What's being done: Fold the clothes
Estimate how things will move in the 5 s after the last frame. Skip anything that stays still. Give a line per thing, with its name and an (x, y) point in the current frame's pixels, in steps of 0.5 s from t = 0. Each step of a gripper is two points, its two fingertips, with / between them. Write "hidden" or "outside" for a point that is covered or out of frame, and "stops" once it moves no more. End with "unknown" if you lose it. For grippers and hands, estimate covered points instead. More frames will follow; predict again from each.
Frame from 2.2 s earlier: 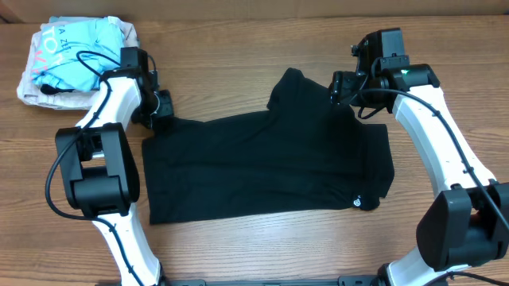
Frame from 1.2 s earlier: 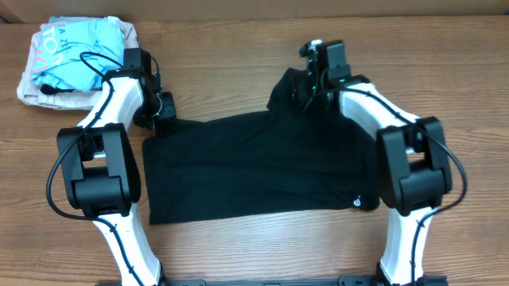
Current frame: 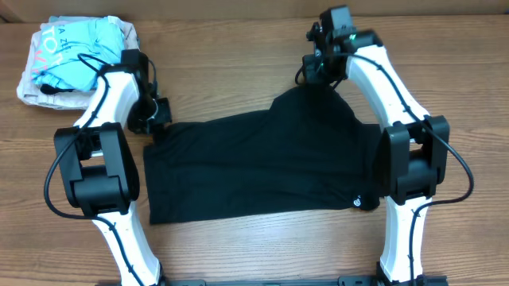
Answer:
black T-shirt: (272, 160) (270, 163) (268, 169) (266, 174) (268, 175) (274, 176) (280, 177) (280, 177) (281, 177) (264, 171) (248, 166)
robot's left gripper: (161, 131)/(161, 130) (150, 117)/(150, 117) (153, 126)/(153, 126) (153, 127)/(154, 127) (163, 141)/(163, 141) (157, 167)/(157, 167) (162, 183)/(163, 183) (162, 180)/(190, 180) (182, 180)/(185, 180) (174, 170)/(175, 170) (137, 139)/(138, 139)
robot's right gripper: (311, 78)/(311, 78) (333, 100)/(333, 100) (354, 111)/(355, 111) (354, 168)/(354, 168) (351, 177)/(352, 177) (358, 179)/(358, 179) (365, 173)/(372, 175) (356, 165)/(380, 175) (355, 158)/(380, 168) stops

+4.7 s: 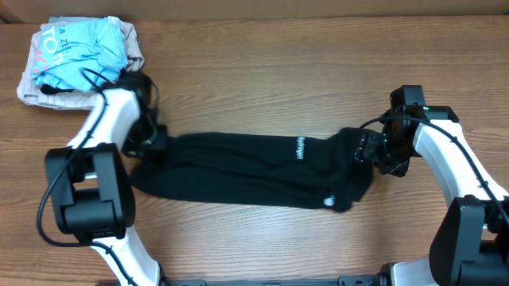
black T-shirt: (256, 168) (243, 164) (274, 167) (281, 168) (281, 168) (281, 168) (281, 168) (281, 168) (281, 168) (300, 168) (321, 167)
robot's left gripper: (152, 158)/(152, 158) (155, 133)/(156, 133) (237, 141)/(237, 142) (258, 138)/(293, 150) (247, 128)/(284, 139) (214, 114)/(253, 125) (170, 108)/(210, 113) (158, 108)/(200, 110) stops
robot's right gripper: (355, 159)/(380, 169) (354, 160)/(379, 170) (354, 159)/(378, 169) (353, 158)/(378, 169) (339, 168)/(361, 179) (338, 172)/(349, 178) (341, 173)/(341, 173) (338, 167)/(360, 180) (327, 168)/(350, 174) (355, 174)/(355, 175) (378, 167)/(378, 167)

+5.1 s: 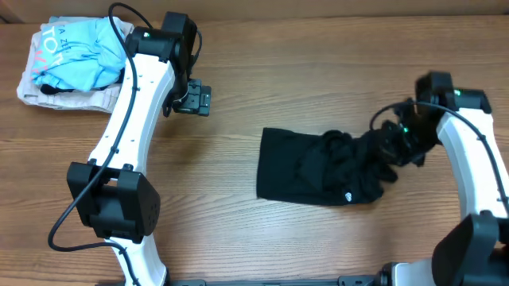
black T-shirt: (324, 167) (302, 168) (289, 168) (289, 168) (289, 168) (286, 169) (282, 170) (278, 171) stops
robot's left gripper: (158, 109)/(199, 112) (151, 98)/(192, 99) (139, 97)/(180, 95) (139, 96)/(180, 94) (139, 96)/(180, 95) (139, 95)/(180, 94) (139, 94)/(180, 93) (144, 94)/(185, 92) (159, 99)/(198, 97) (193, 126)/(231, 124) (234, 163)/(268, 165)
robot's right gripper: (374, 157)/(375, 157) (288, 145)/(288, 145) (236, 170)/(258, 166) (251, 152)/(282, 148) (261, 161)/(283, 162) (258, 171)/(258, 171) (249, 175)/(273, 173) (272, 141)/(300, 140) (282, 147)/(318, 145) (339, 77)/(380, 86) (345, 80)/(386, 90)

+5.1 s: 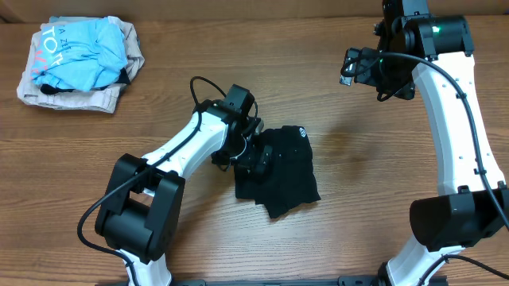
black T-shirt: (277, 168) (278, 170) (251, 144) (268, 151) (270, 151) (268, 149) (266, 148) (266, 149) (265, 149) (268, 146) (285, 134)
robot's left gripper: (234, 163)/(267, 169) (236, 160)/(267, 173) (205, 131)/(238, 142) (231, 145)/(260, 156) (237, 147)/(261, 156) (232, 127)/(258, 136) (217, 97)/(243, 105) (216, 126)/(249, 124) (241, 150)/(270, 141) (243, 150)/(268, 142) (261, 127)/(285, 122)

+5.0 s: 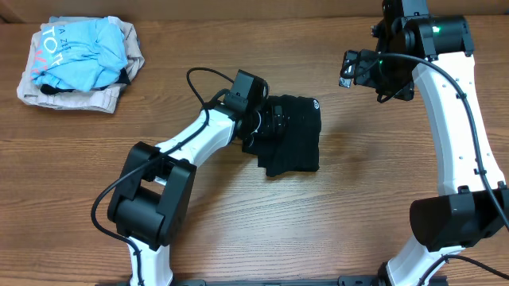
black T-shirt: (285, 134) (285, 134) (286, 135) (284, 129) (260, 91) (183, 35) (76, 21) (64, 4) (74, 32) (68, 41) (65, 41)
robot's left gripper: (261, 127)/(285, 122) (244, 120)/(270, 113) (262, 135)/(280, 131) (274, 130)/(275, 130) (255, 85)/(256, 85) (168, 24)/(168, 23) (44, 2)/(45, 2) outside (63, 37)/(64, 34) (33, 89)/(54, 58) outside/(30, 3)

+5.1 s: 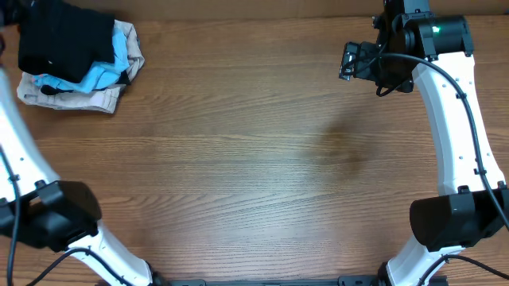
robot's left gripper: outside (55, 33)/(93, 27) (57, 42)/(95, 34) outside (3, 14)/outside (20, 37)/(75, 22) stops
robot's right gripper: (343, 73)/(384, 81) (343, 74)/(384, 82) (343, 72)/(384, 81) (358, 46)/(404, 55) (422, 14)/(485, 28) (440, 54)/(504, 56) (432, 40)/(496, 48) (392, 54)/(443, 61) (382, 130)/(424, 134) (369, 156)/(408, 158) (365, 160)/(403, 162)

